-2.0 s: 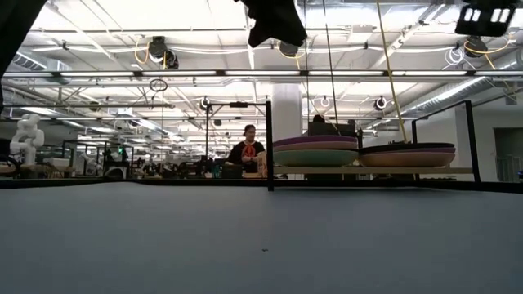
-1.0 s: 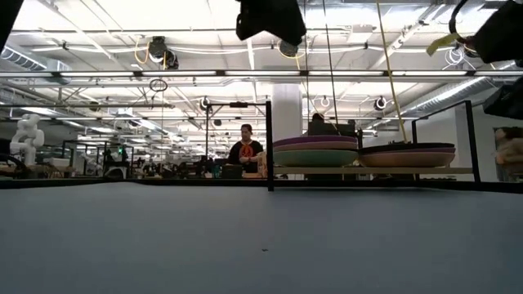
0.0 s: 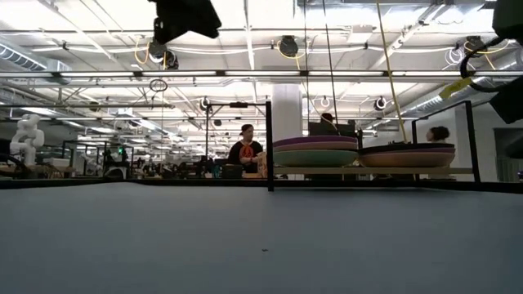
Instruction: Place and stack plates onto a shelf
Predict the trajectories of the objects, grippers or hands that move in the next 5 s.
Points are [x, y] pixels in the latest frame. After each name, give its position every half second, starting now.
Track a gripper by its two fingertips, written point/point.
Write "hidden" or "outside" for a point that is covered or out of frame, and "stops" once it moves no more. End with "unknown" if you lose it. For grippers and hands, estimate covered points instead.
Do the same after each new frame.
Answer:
pale grey plate: hidden hidden [511, 75] [461, 83] [412, 91] [362, 99] [378, 118] [387, 125] [397, 126] [402, 131] [404, 138]
robot's left gripper: [217, 36]/[219, 28] [199, 30]/[201, 20] [200, 24]/[201, 14] [196, 18]/[196, 18] [189, 3]/[189, 3] outside [201, 7]/[201, 6] [204, 15]/[204, 15] stops
robot's right gripper: outside outside outside [428, 77]/[428, 77] [371, 74]/[371, 74] [371, 93]/[371, 93] [389, 105]/[389, 105] [401, 107]/[401, 107] [410, 108]/[410, 108] [412, 112]/[412, 112] [410, 117]/[410, 117]

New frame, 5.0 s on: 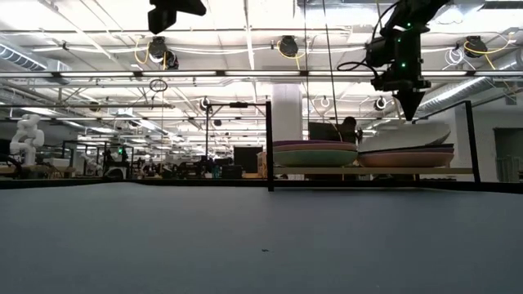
robot's left gripper: [205, 13]/[205, 13] [208, 18]/[208, 18] [210, 14]/[210, 14] [192, 20]/[192, 20] [181, 18]/[181, 18] [181, 13]/[181, 13] [183, 5]/[183, 5] [187, 30]/[187, 30] [183, 48]/[183, 48] [179, 64]/[179, 64] [160, 60]/[160, 60]
robot's right gripper: [410, 117]/[410, 117] [402, 115]/[403, 115] [381, 87]/[381, 87] [374, 51]/[374, 51] [373, 29]/[373, 29] [376, 26]/[376, 26] [374, 30]/[374, 30] [373, 53]/[373, 53] [377, 81]/[377, 81] [379, 80]/[379, 80] [387, 85]/[387, 85]

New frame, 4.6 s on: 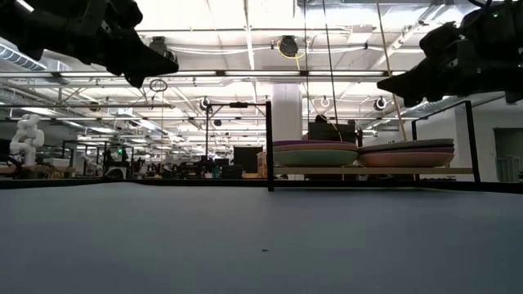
robot's left gripper: [178, 67]/[178, 67] [154, 55]/[154, 55] [130, 62]/[130, 62] [119, 69]/[119, 69] [124, 69]/[124, 69] [126, 73]/[126, 73] [126, 73]/[126, 73] [115, 66]/[115, 66] [114, 60]/[114, 60] stops
robot's right gripper: [380, 80]/[380, 80] [388, 83]/[388, 83] [386, 87]/[386, 87] [396, 73]/[396, 73] [403, 78]/[403, 78] [407, 71]/[407, 71] [413, 66]/[413, 66] [416, 70]/[416, 70] stops

